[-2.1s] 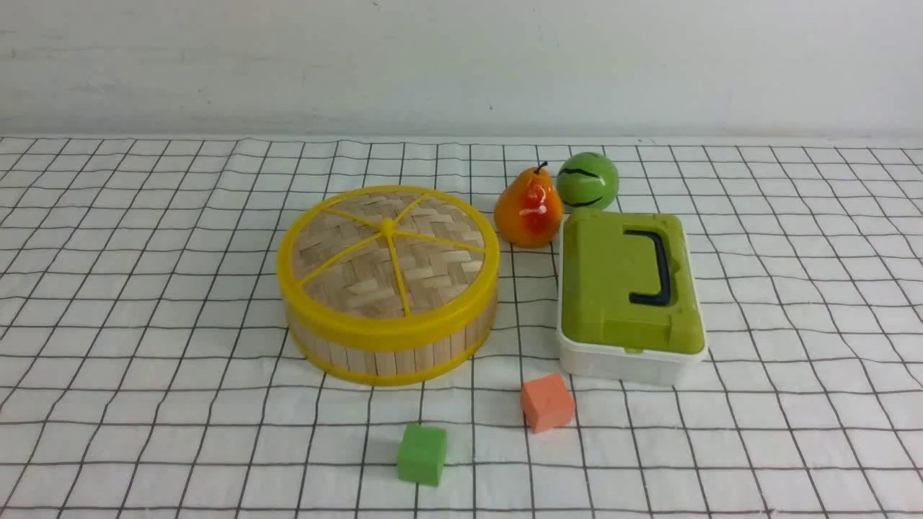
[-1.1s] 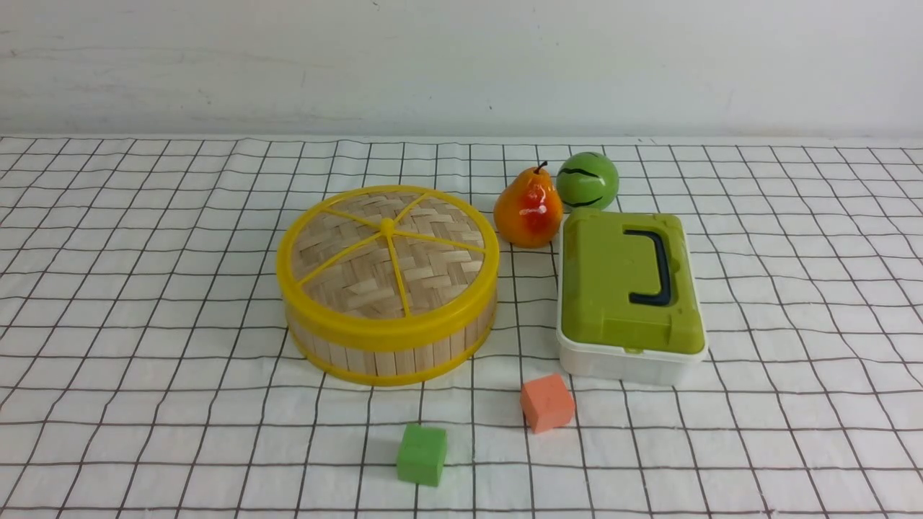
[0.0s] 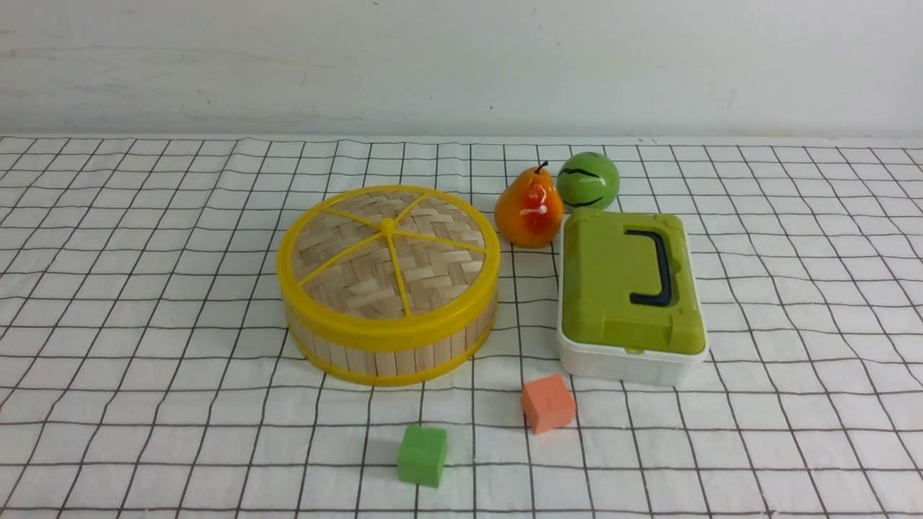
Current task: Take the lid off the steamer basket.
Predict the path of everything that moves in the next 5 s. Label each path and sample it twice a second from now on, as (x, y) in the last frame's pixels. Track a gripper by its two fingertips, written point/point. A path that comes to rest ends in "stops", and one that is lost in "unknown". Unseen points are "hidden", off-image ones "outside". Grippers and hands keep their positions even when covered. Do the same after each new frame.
yellow-rimmed woven bamboo steamer lid: (388, 261) (388, 261) (388, 261) (388, 261) (388, 261) (388, 261) (387, 261) (192, 68) (170, 172) (149, 277) (140, 319)
robot's left gripper: outside outside outside outside (349, 186)/(349, 186) (366, 179)/(405, 185) (378, 226)/(393, 227) (200, 18)/(217, 21) (102, 256)/(118, 254) (77, 153)/(107, 148) outside

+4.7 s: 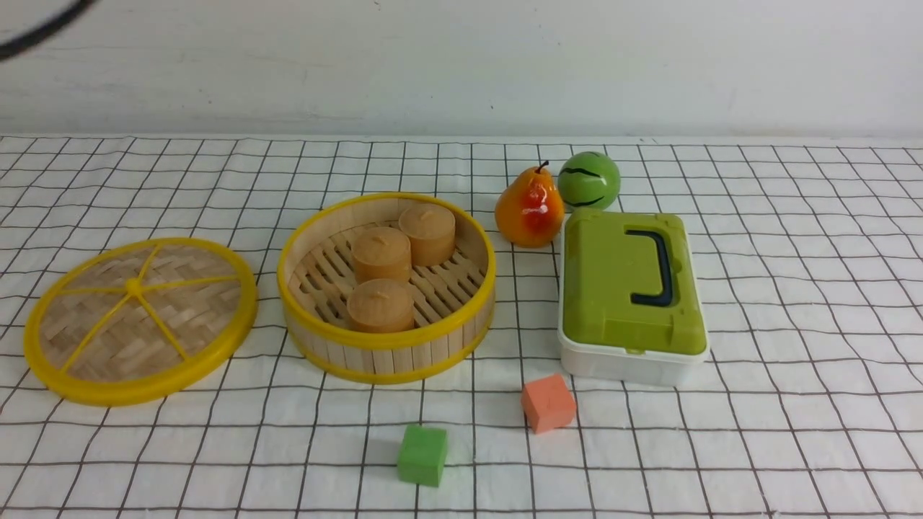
robot's left gripper: outside outside (46, 462)/(46, 462) outside outside stops

